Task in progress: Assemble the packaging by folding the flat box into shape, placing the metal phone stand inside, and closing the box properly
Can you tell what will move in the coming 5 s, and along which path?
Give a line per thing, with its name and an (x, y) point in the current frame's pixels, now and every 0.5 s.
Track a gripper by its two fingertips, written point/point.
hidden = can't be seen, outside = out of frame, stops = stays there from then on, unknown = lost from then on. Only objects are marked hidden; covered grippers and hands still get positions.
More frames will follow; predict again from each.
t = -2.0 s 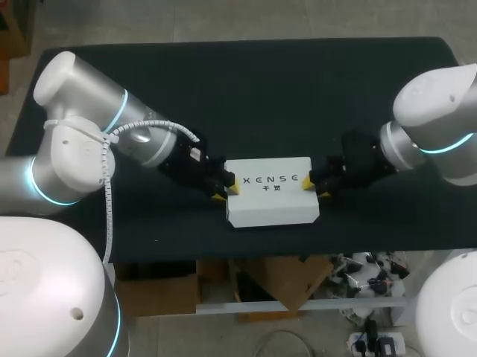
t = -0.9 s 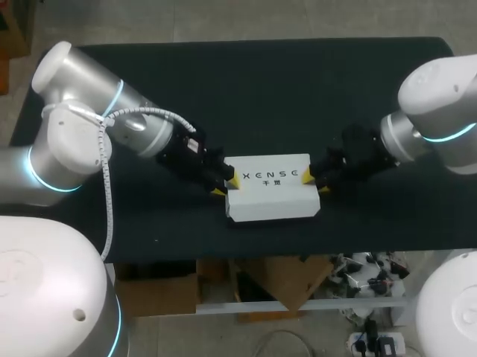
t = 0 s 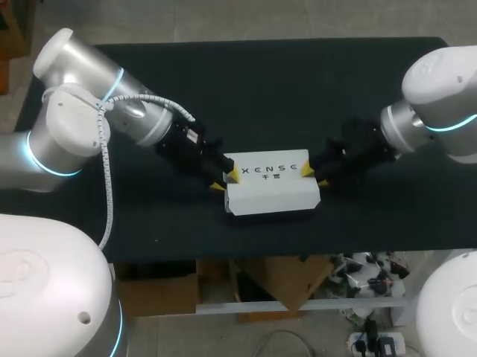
white cardboard box: (271, 183) (270, 180) (269, 176) (268, 173) (268, 173) (268, 175) (269, 178) (269, 181) (269, 183) (269, 186) (269, 188)
left gripper: (238, 182)/(225, 190) (237, 179)/(224, 187) (237, 175)/(223, 184) (237, 172)/(223, 181) (237, 173)/(223, 182) (238, 175)/(223, 184) (239, 178)/(223, 187) (240, 183)/(224, 190) (240, 187)/(224, 192) (241, 190)/(224, 195) (242, 193)/(224, 198)
right gripper: (301, 177)/(315, 185) (301, 173)/(315, 181) (300, 168)/(314, 177) (299, 166)/(314, 175) (299, 166)/(314, 175) (298, 169)/(314, 177) (298, 171)/(314, 179) (299, 174)/(314, 182) (299, 178)/(314, 186) (298, 180)/(314, 188) (297, 182)/(314, 190)

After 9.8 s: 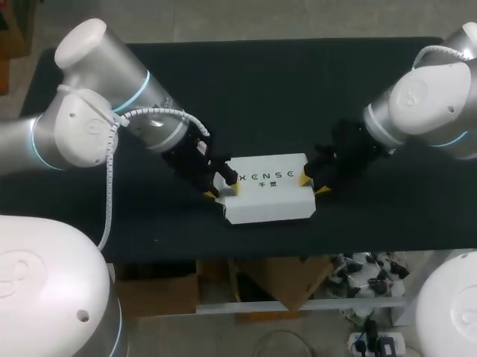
left gripper: (237, 195)/(218, 199) (238, 195)/(220, 200) (240, 194)/(221, 201) (241, 192)/(221, 199) (241, 188)/(222, 196) stops
right gripper: (300, 187)/(315, 194) (298, 186)/(314, 193) (298, 186)/(314, 193) (298, 182)/(314, 190) (298, 180)/(315, 188) stops

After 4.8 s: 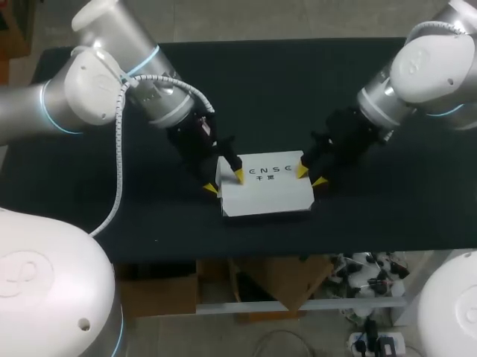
left gripper: (243, 184)/(218, 193) (243, 184)/(218, 193) (238, 182)/(215, 192) (235, 181)/(213, 191) (236, 182)/(215, 191) (237, 182)/(217, 192) (238, 182)/(219, 192) (239, 180)/(219, 191) (240, 178)/(219, 189) stops

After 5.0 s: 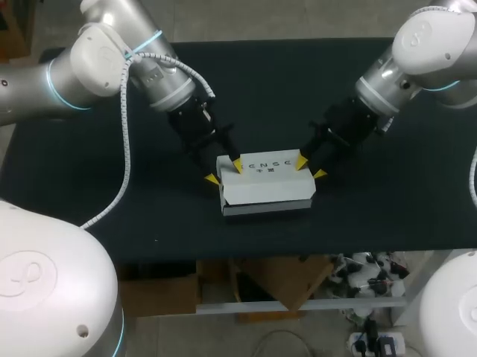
left gripper: (241, 174)/(220, 185) (239, 172)/(221, 181) (238, 170)/(220, 180) (239, 168)/(220, 177) (239, 165)/(221, 175) (239, 163)/(221, 172) (239, 162)/(221, 171) (238, 161)/(221, 169) stops
right gripper: (296, 170)/(312, 178) (297, 167)/(312, 176) (297, 166)/(312, 174) (297, 164)/(313, 172) (298, 162)/(313, 170) (299, 160)/(313, 168) (298, 158)/(313, 167) (297, 157)/(313, 165) stops

